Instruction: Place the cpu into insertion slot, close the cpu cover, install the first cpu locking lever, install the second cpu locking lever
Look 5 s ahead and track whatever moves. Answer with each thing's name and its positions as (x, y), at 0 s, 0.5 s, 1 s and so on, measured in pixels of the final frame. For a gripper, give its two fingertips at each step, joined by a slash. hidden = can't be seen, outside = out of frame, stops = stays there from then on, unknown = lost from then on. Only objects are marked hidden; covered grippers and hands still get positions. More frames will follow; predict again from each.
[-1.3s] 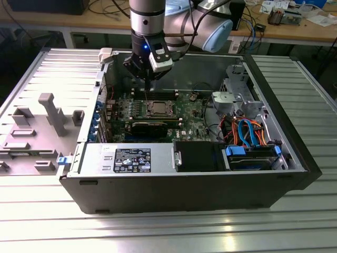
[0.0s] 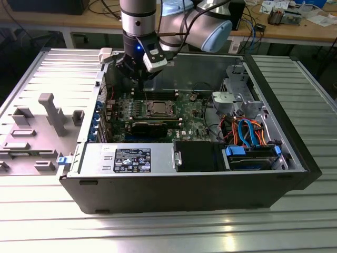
metal CPU locking lever: (145, 93) (145, 93) (145, 93) (145, 93) (145, 93) (146, 93) (147, 92) (152, 94) (156, 95) stops

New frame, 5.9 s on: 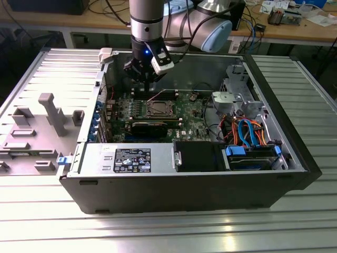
gripper: (147, 91)/(147, 91) (149, 92)/(148, 92) (150, 92)/(150, 92) (151, 93)/(151, 93) (153, 93)/(153, 93) (156, 94)/(155, 94) stops

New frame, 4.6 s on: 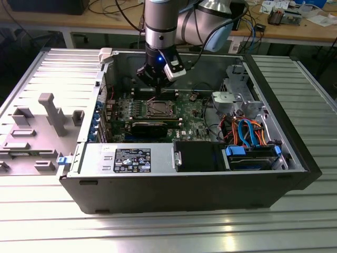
gripper: (158, 95)/(158, 95) (157, 95)/(157, 95) (158, 95)/(157, 95) (159, 97)/(159, 97) (160, 98)/(160, 98) (162, 98)/(162, 98) (163, 99)/(163, 99) stops

